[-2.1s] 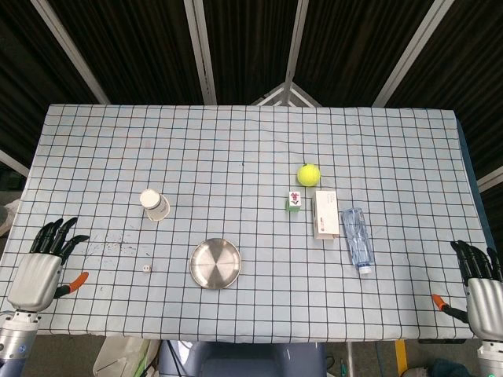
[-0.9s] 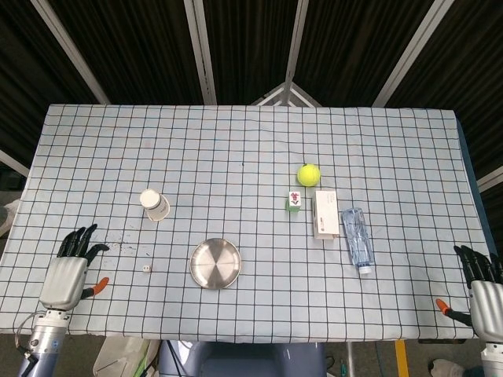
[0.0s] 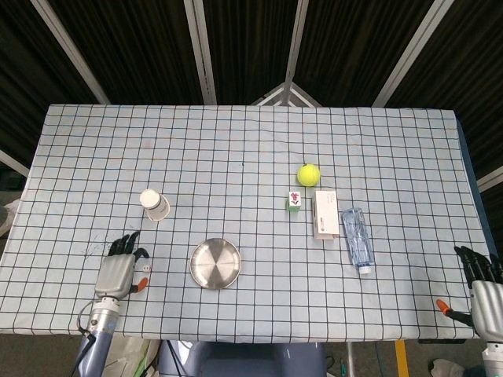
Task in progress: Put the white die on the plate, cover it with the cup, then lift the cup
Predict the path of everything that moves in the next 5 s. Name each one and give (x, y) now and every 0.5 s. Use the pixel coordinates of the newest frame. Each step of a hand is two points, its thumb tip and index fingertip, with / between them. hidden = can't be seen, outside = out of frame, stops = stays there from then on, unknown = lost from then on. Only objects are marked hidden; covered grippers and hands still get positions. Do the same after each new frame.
small white die: (146, 269) (146, 269) (146, 269) (146, 269) (146, 270) (152, 266) (176, 255) (213, 262) (222, 267) stops
left robot hand: (146, 279)/(148, 256) (148, 275)/(150, 259) (148, 274)/(149, 261) (148, 275)/(150, 263) (148, 274)/(149, 265) (155, 271)/(156, 262) (178, 262)/(180, 252) (214, 269)/(217, 258) (219, 279)/(232, 243) (186, 246)/(199, 207) (157, 220)/(166, 178)

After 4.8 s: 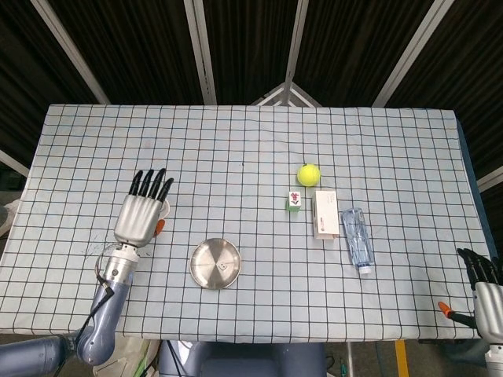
white paper cup: (155, 205) (155, 205) (155, 205) (155, 205) (155, 205) (154, 206) (154, 206) (153, 208) (152, 211) (154, 211) (180, 225)
left robot hand: (163, 221)/(172, 179) (148, 218)/(156, 177) (141, 218)/(152, 180) (147, 215)/(157, 180) (155, 219)/(166, 187) (155, 217)/(166, 186) (152, 217)/(162, 186) (148, 218)/(158, 187) (148, 219)/(155, 192) (149, 217)/(155, 193) (171, 230)/(180, 207)

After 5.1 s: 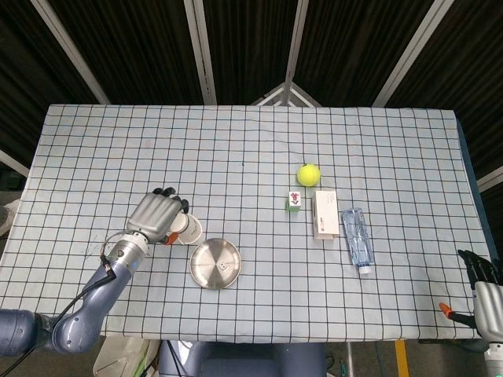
white paper cup: (186, 229) (212, 253) (216, 257) (220, 260) (217, 260) (216, 260) (217, 261) (215, 260) (214, 258) (212, 248) (217, 258)
left robot hand: (177, 234)/(186, 210) (203, 258)/(215, 236) (210, 264)/(225, 238) (216, 269)/(233, 243) (212, 269)/(231, 241) (210, 269)/(230, 240) (210, 270)/(231, 244) (209, 269)/(228, 244) (210, 266)/(227, 242) (207, 258)/(225, 234) (211, 268)/(228, 247)
right robot hand: (441, 304)/(458, 251) (444, 303)/(464, 250) stops

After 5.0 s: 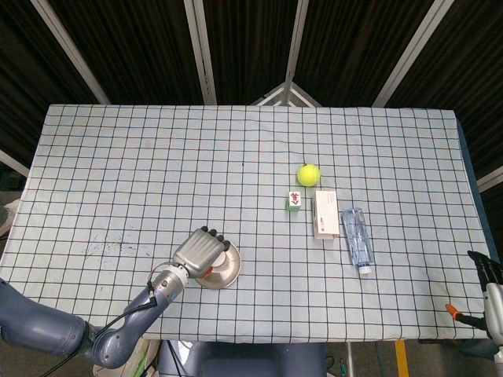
white paper cup: (217, 258) (220, 276) (211, 258) (211, 247) (215, 250) (214, 265) (209, 261) (207, 238) (215, 249) (167, 214) (138, 212)
round metal plate: (216, 264) (219, 271) (211, 264) (208, 259) (208, 257) (213, 263) (211, 263) (206, 255) stops
left robot hand: (211, 268)/(228, 247) (214, 283)/(229, 263) (205, 267)/(223, 244) (205, 257)/(225, 235) (212, 262)/(230, 242) (209, 275)/(225, 256) (202, 269)/(216, 249) (200, 250)/(219, 227) (207, 258)/(219, 236) (156, 223)/(166, 199) (132, 219)/(139, 197)
right robot hand: (446, 305)/(468, 251) (446, 305)/(468, 251) (446, 305)/(468, 251) (445, 305)/(467, 252) (444, 305)/(466, 252) (443, 306)/(465, 252) (443, 306)/(464, 252) (442, 306)/(463, 253) (441, 307)/(461, 253) stops

